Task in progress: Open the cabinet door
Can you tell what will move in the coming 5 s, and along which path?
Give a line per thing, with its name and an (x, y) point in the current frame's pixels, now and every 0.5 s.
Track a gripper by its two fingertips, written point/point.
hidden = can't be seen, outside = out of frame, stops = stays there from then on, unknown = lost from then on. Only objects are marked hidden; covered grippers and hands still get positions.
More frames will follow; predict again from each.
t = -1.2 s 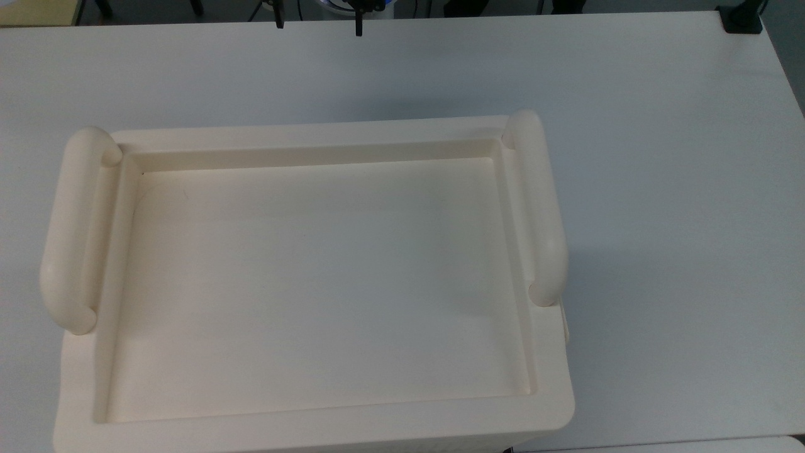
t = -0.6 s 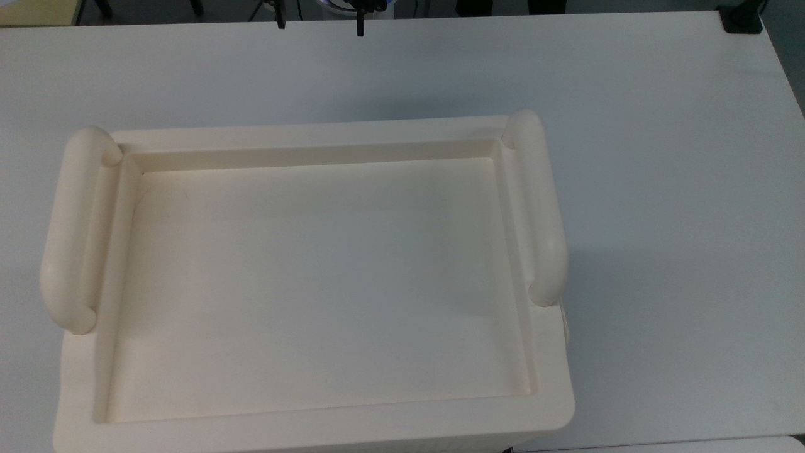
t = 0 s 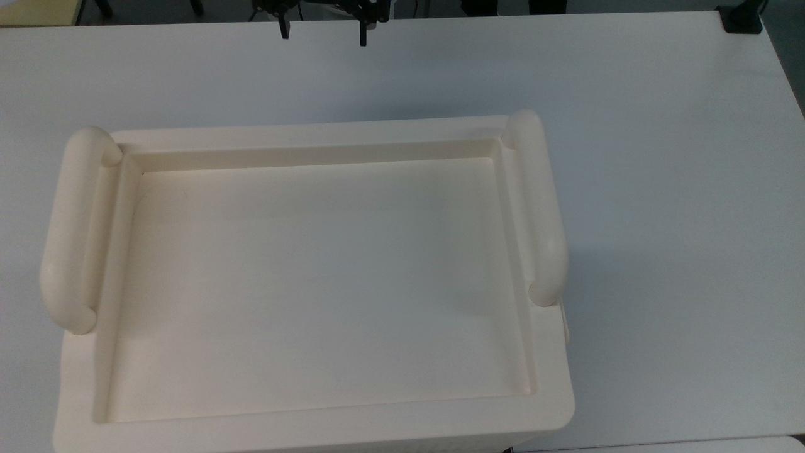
gripper: (292, 34)/(362, 40) (305, 48)/(374, 52) (319, 60)/(391, 62) (348, 83)/(427, 79) (372, 124)/(453, 118) (410, 148)/(484, 138) (419, 166)/(492, 156) (423, 186)/(480, 179) (419, 186)/(474, 179) (415, 180)/(466, 174) (430, 178)/(451, 176)

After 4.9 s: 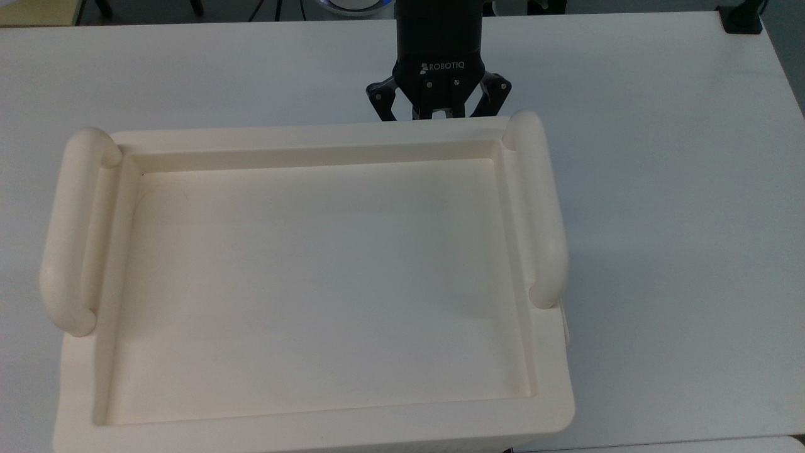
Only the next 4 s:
cream cabinet door: hidden hidden (320, 158) (307, 138) (300, 130) (295, 124) (260, 107) (203, 82) (184, 81)
gripper: (427, 179)/(454, 176) (432, 169)/(449, 168) (406, 120)/(429, 119) (344, 35)/(414, 36) outside (369, 59)/(449, 57) (330, 51)/(403, 49) (296, 28)/(372, 24) (303, 48)/(375, 45)

